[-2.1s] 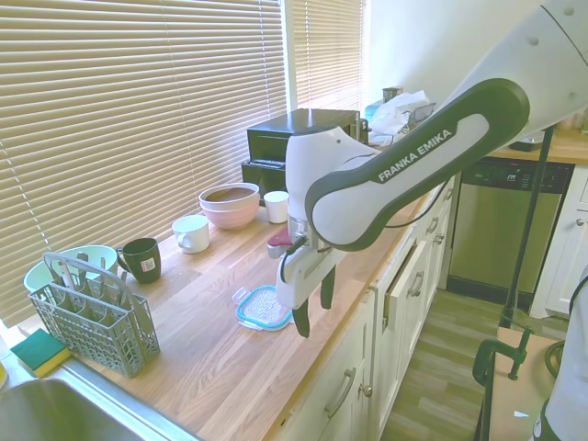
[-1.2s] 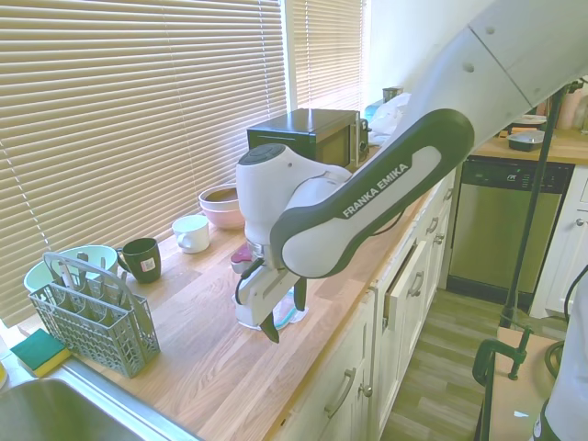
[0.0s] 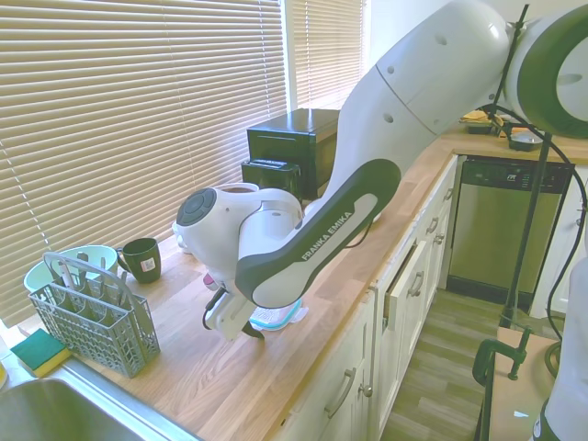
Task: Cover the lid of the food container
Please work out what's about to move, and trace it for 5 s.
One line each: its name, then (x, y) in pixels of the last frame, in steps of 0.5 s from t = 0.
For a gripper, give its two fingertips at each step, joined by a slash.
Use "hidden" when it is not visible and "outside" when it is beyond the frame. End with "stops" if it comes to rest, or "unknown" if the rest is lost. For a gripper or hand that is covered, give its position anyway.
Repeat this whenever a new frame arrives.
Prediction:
clear lid with blue rim: (268, 307) (268, 307) (268, 307) (270, 306) (271, 305) (275, 301) (280, 298) (284, 298) (282, 300) (276, 299) (273, 289)
robot gripper: (264, 338)/(288, 304) (259, 335)/(283, 301) (253, 336)/(277, 302) (254, 331)/(277, 297) (256, 330)/(278, 297) (261, 326)/(277, 302) (267, 321)/(274, 310) (267, 317)/(269, 313) (260, 312)/(263, 308) (263, 294)/(267, 289) (269, 271)/(274, 266)

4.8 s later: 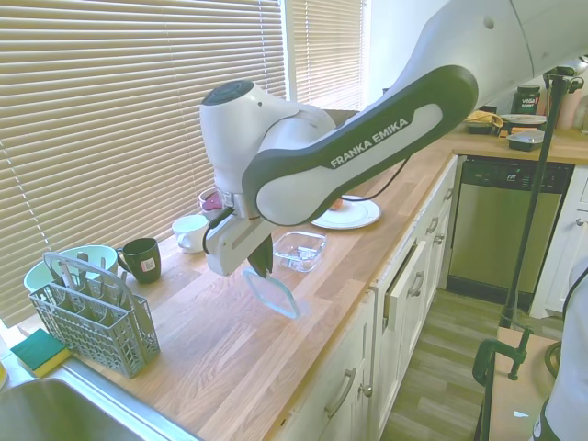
clear lid with blue rim: (271, 293) (277, 282) (288, 263) (294, 243) (295, 238) (298, 235) (300, 232) (302, 231) (304, 232) stops
robot gripper: (266, 277)/(270, 273) (274, 261)/(279, 257) (288, 240)/(292, 236) (293, 220)/(298, 216) (295, 216)/(298, 212) (299, 212)/(302, 208) (304, 207)/(308, 204) (308, 206)/(312, 203) (312, 207)/(315, 204) (315, 209)/(319, 206) (317, 214)/(320, 211)

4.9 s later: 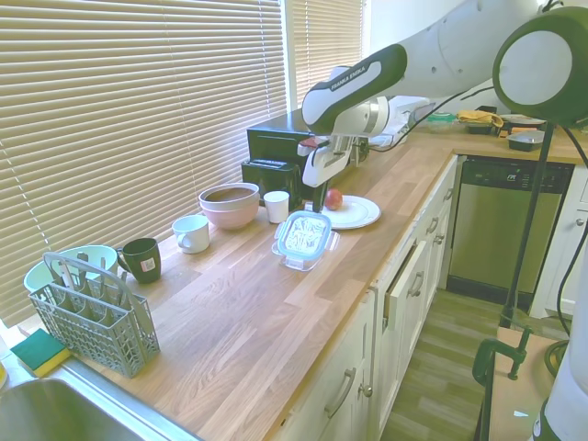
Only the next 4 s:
robot gripper: (317, 212)/(320, 209) (319, 227)/(321, 224) (317, 232)/(320, 229) (315, 232)/(319, 229) (315, 231)/(319, 227) (314, 230)/(320, 225) (312, 227)/(320, 220) (305, 218)/(315, 207) (297, 209)/(311, 195)

